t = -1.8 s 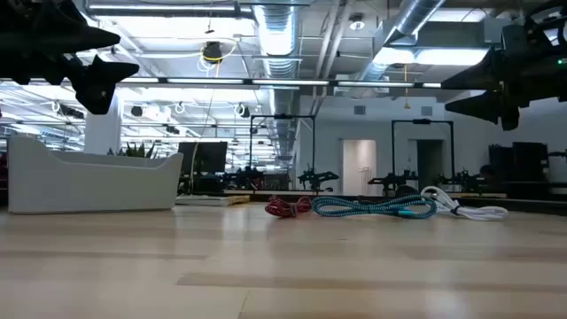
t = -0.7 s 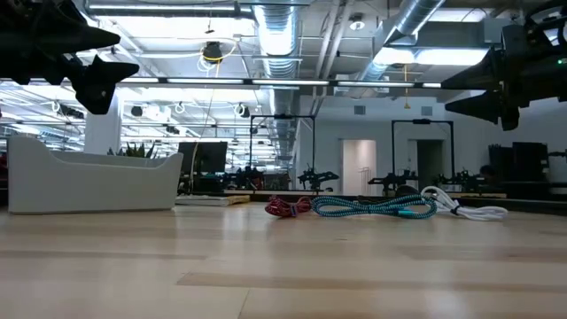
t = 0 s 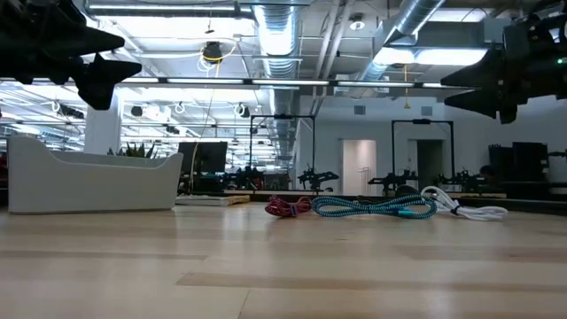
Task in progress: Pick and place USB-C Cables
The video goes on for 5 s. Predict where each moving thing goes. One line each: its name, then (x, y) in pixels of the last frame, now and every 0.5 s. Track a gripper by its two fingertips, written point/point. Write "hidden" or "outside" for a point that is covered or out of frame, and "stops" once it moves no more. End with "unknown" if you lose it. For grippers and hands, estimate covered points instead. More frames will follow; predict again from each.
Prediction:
white coiled cable: (464, 206) (464, 206) (464, 206) (464, 206) (464, 206) (464, 206) (464, 206) (467, 206) (439, 179) (384, 135) (321, 92)
robot's left gripper: (138, 66)/(123, 44) (137, 67)/(122, 40) (140, 72)/(129, 44) (137, 22)/outside (141, 36)/(138, 9) (146, 56)/(147, 32) (146, 56)/(147, 32) (145, 57)/(147, 33) (146, 55)/(148, 32) (154, 10)/outside outside
robot's right gripper: (438, 82)/(443, 101) (438, 86)/(445, 113) (440, 92)/(441, 124) (415, 75)/(429, 99) (451, 123)/(480, 125) (445, 171)/(475, 164) (449, 212)/(479, 204) (458, 221)/(481, 219) (444, 211)/(445, 211) (346, 92)/(347, 94) (296, 22)/(296, 23)

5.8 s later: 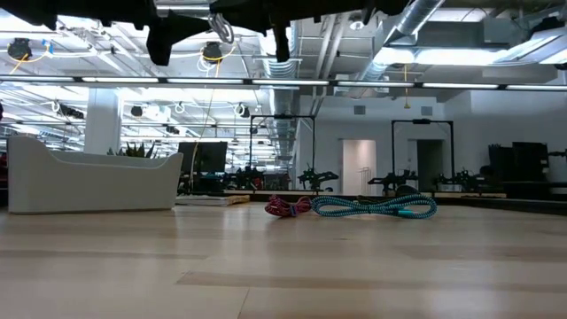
white coiled cable: (220, 23) (216, 22) (219, 27) (221, 33) (201, 31) (152, 46) (113, 104) (102, 147) (103, 167) hidden hidden
robot's left gripper: (215, 24)/outside (219, 17)/outside (221, 13)/(220, 8) (221, 16)/(221, 16) (204, 12)/(204, 12) (158, 45)/(158, 45) (124, 101)/(124, 101) (113, 146)/(113, 146) (104, 180)/(104, 180) (102, 200)/(102, 200) (107, 202)/(109, 206)
robot's right gripper: (215, 11)/(216, 14) (211, 10)/(213, 14) (211, 11)/(213, 16) (212, 16)/(219, 32) outside/(237, 21) outside (364, 5)/(375, 17) (358, 28)/(369, 36) stops

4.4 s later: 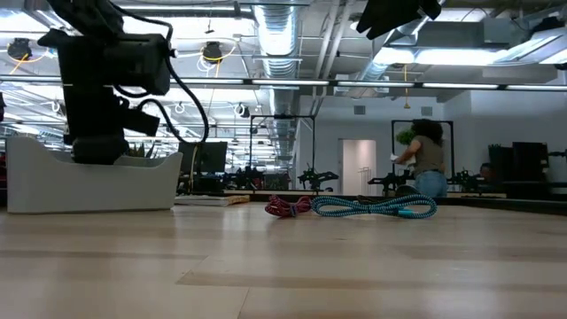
black coiled cable: (379, 201) (379, 201) (379, 201) (379, 201) (379, 201) (379, 201) (379, 201) (379, 201) (355, 156) (296, 45) (238, 29)
robot's left gripper: (103, 196)/(103, 196) (108, 202)/(109, 205) (105, 185)/(107, 195) (119, 158)/(121, 166) (128, 136)/(130, 139) (148, 93)/(156, 83) (155, 88)/(163, 77) (158, 86)/(167, 78) (166, 82)/(175, 76) (207, 39)/(208, 17) (206, 23)/outside
robot's right gripper: (358, 32)/(369, 39) (358, 32)/(369, 39) (360, 36)/(373, 44) (385, 104)/(391, 103) (374, 193)/(375, 187) (361, 172)/(363, 170) (376, 185)/(373, 184) (389, 210)/(386, 207) (367, 185)/(367, 185) (298, 47)/(299, 47) (235, 26)/(235, 28)

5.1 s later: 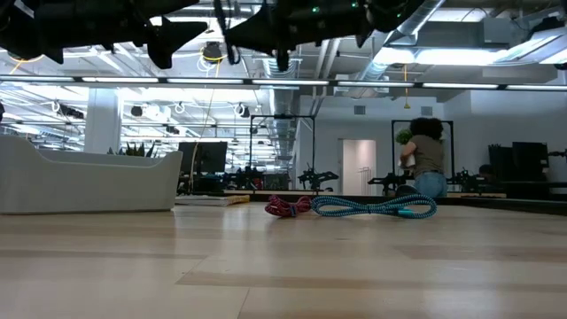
black coiled cable: (227, 30) (216, 26) (217, 26) (218, 26) (214, 34) (203, 51) (193, 69) (157, 110) (121, 151) hidden hidden
white plastic bin: (88, 179) (88, 179) (88, 179) (88, 179) (88, 179) (88, 179) (88, 179) (88, 179) (88, 179) (80, 179) (74, 179)
robot's left gripper: (207, 25)/(200, 1) (207, 29)/(200, 4) (216, 28)/(210, 2) (224, 20)/outside (223, 21)/(223, 16) (223, 22)/(223, 22) (200, 69)/(200, 69) (159, 115)/(159, 115) (127, 156)/(127, 156) (102, 196)/(103, 197) (99, 204)/(100, 207)
robot's right gripper: (228, 36)/(229, 38) (217, 27)/(217, 29) (216, 22)/(216, 24) (216, 25)/(216, 27) (216, 25)/(216, 28) (218, 23)/(221, 37) (279, 22)/(283, 41) (289, 37)/(293, 53) (295, 44)/(299, 60) stops

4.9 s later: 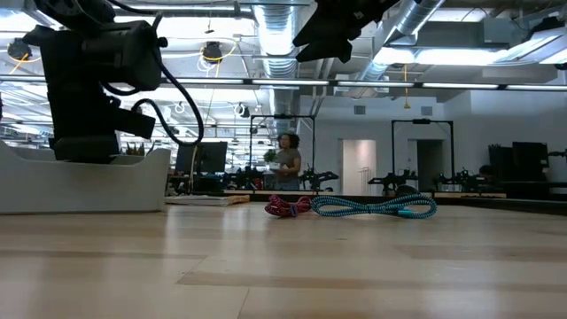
teal braided cable: (374, 207) (374, 207) (374, 207) (374, 207) (374, 207) (376, 206) (319, 124) (287, 11) (255, 11) stops
robot's left gripper: (96, 205)/(96, 207) (105, 189)/(109, 198) (148, 142)/(153, 146) (196, 89)/(202, 82) (189, 28)/(195, 10) (184, 20)/(192, 2) outside outside outside outside outside
robot's right gripper: (295, 44)/(299, 60) (312, 63)/(315, 78) (366, 116)/(367, 124) (362, 149)/(361, 152) (368, 212)/(365, 205) (377, 216)/(377, 214) (302, 122)/(302, 123) outside outside outside outside

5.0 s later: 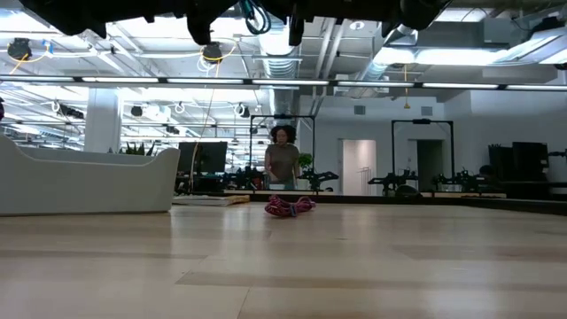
teal braided cable: (253, 9) (252, 16) (234, 30) (189, 57) (138, 101) (87, 145) (84, 166) hidden hidden hidden hidden
white plastic bin: (78, 179) (78, 179) (78, 179) (78, 179) (78, 179) (78, 179) (66, 178) (68, 179) stops
robot's left gripper: outside outside (247, 11)/(247, 11) (188, 46)/(188, 46) (117, 116)/(117, 116) (97, 150)/(97, 150) (94, 176)/(94, 176) (101, 176)/(101, 176) (111, 172)/(114, 169) (151, 116)/(155, 105) (162, 103)/(166, 92)
robot's right gripper: outside outside outside/(256, 22) (293, 3)/(296, 26) (293, 17)/(296, 38) (291, 23)/(295, 44) (291, 23)/(295, 44) (292, 24)/(295, 45) (299, 39)/(302, 58) (291, 136)/(298, 146) (303, 164)/(292, 156)

